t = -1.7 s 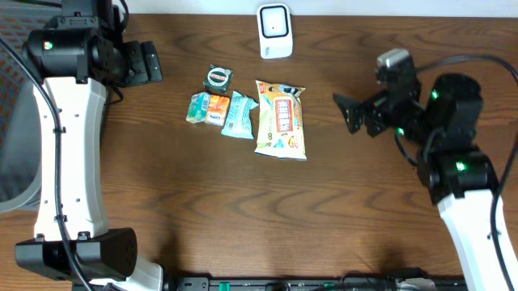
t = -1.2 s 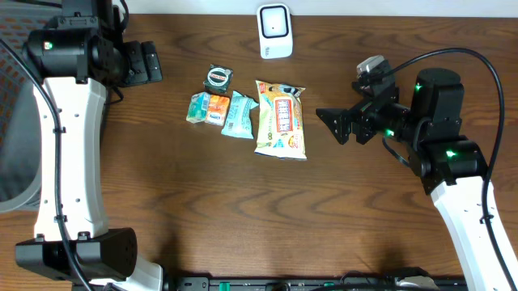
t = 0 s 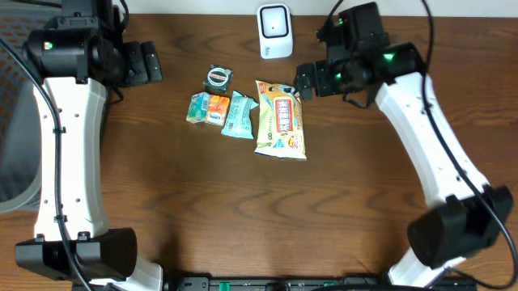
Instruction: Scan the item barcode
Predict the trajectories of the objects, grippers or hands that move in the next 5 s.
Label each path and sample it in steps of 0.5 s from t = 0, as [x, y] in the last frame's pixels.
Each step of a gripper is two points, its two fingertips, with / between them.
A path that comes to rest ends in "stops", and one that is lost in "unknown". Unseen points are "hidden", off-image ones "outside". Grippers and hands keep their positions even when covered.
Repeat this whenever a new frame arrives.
right gripper: [294, 83]/[299, 87] [281, 88]/[288, 92] [279, 96]/[293, 99] [287, 107]/[310, 107] [307, 115]/[330, 115] [324, 98]/[347, 100] [297, 96]/[322, 98] [271, 98]/[298, 98] [259, 99]/[285, 98] [255, 101]/[281, 98] [254, 106]/[279, 101]

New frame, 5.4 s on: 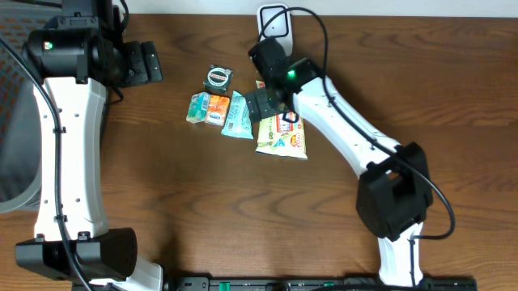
large yellow snack bag: [282, 120] [284, 119] [294, 119] [299, 120] [301, 118] [305, 114] [303, 106] [295, 104] [304, 113] [313, 122] [318, 128]
right gripper: [253, 111]/[278, 103] [267, 122]/[290, 114] [286, 126]/[308, 117] [270, 131]/[292, 122] [265, 134]/[285, 124] [282, 133]/[297, 120] [290, 122]/[300, 114] [294, 105]/[301, 102] [307, 106]/[314, 103] [320, 106]/[328, 104] [324, 108]/[334, 107]

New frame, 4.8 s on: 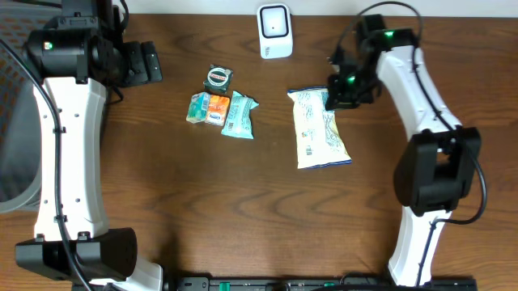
large yellow snack bag: [318, 128] [318, 128] [315, 130] [309, 134] [307, 135] [303, 134] stops
right gripper: [328, 107]/[337, 105] [319, 110]/[330, 109] [314, 112]/[326, 112] [310, 114]/[323, 113] [313, 114]/[324, 113] [310, 140]/[320, 138] [310, 148]/[320, 145] [312, 119]/[324, 117] [310, 108]/[321, 107] [302, 106]/[314, 105] [304, 103]/[316, 102]

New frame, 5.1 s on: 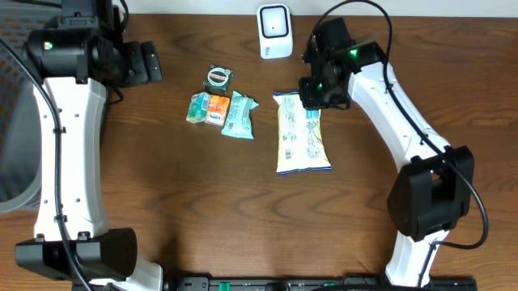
right gripper: [304, 102]/[316, 101] [293, 138]/[307, 137] [297, 131]/[311, 129] [290, 145]/[304, 143] [286, 150]/[300, 148] [298, 106]/[312, 106] [297, 113]/[312, 113] [316, 94]/[329, 95] [327, 107]/[339, 108] [310, 128]/[324, 127] [293, 127]/[310, 126]

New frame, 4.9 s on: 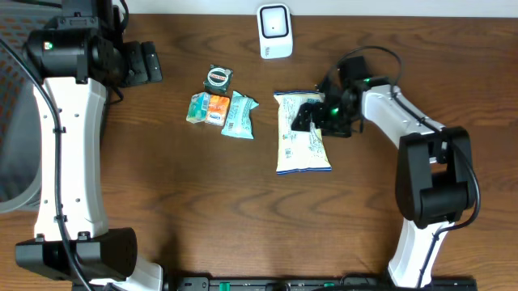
large yellow snack bag: [301, 133] [308, 131] [315, 129] [322, 127] [321, 129] [321, 132] [306, 110] [291, 72] [283, 50] stops
right gripper: [291, 128]/[309, 126] [301, 125]/[314, 124] [310, 123]/[319, 123] [320, 120]/[325, 121] [318, 126]/[323, 127] [317, 132]/[321, 133] [301, 111]/[305, 113] [285, 75]/[289, 78] [276, 53]/[280, 57] stops

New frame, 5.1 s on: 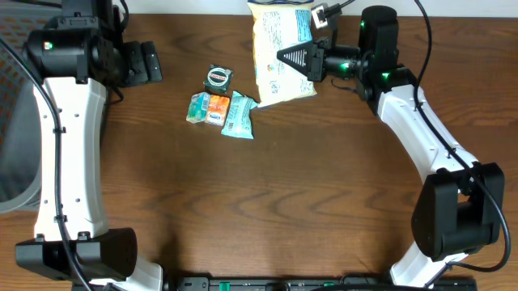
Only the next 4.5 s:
large yellow snack bag: [283, 53] [277, 57] [278, 57] [278, 57] [278, 57] [278, 57] [278, 58] [278, 60] stops

